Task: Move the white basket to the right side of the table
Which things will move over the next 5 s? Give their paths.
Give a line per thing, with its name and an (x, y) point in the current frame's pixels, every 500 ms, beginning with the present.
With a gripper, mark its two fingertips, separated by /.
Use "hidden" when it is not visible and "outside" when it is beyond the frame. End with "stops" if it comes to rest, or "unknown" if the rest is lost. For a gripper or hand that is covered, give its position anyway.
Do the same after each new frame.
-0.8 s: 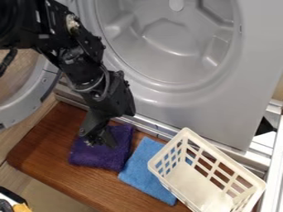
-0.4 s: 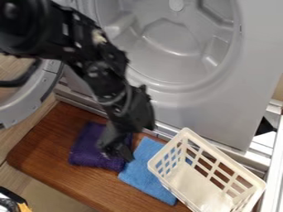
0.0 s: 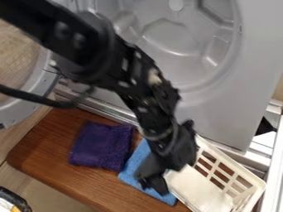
white plastic basket: (207, 179) (207, 179) (207, 181) (211, 175) (199, 173) (197, 169) (212, 168) (224, 179) (223, 182) (221, 186) (219, 187)
black robot gripper: (165, 194)/(189, 162) (171, 210)/(197, 182) (180, 210)/(201, 189) (183, 200)/(192, 192) (166, 188)/(176, 182) (158, 176)/(169, 173) (173, 172)/(184, 171) (186, 186)/(198, 186) (185, 187)/(204, 187) (183, 187)/(211, 187) (171, 181)/(209, 179)

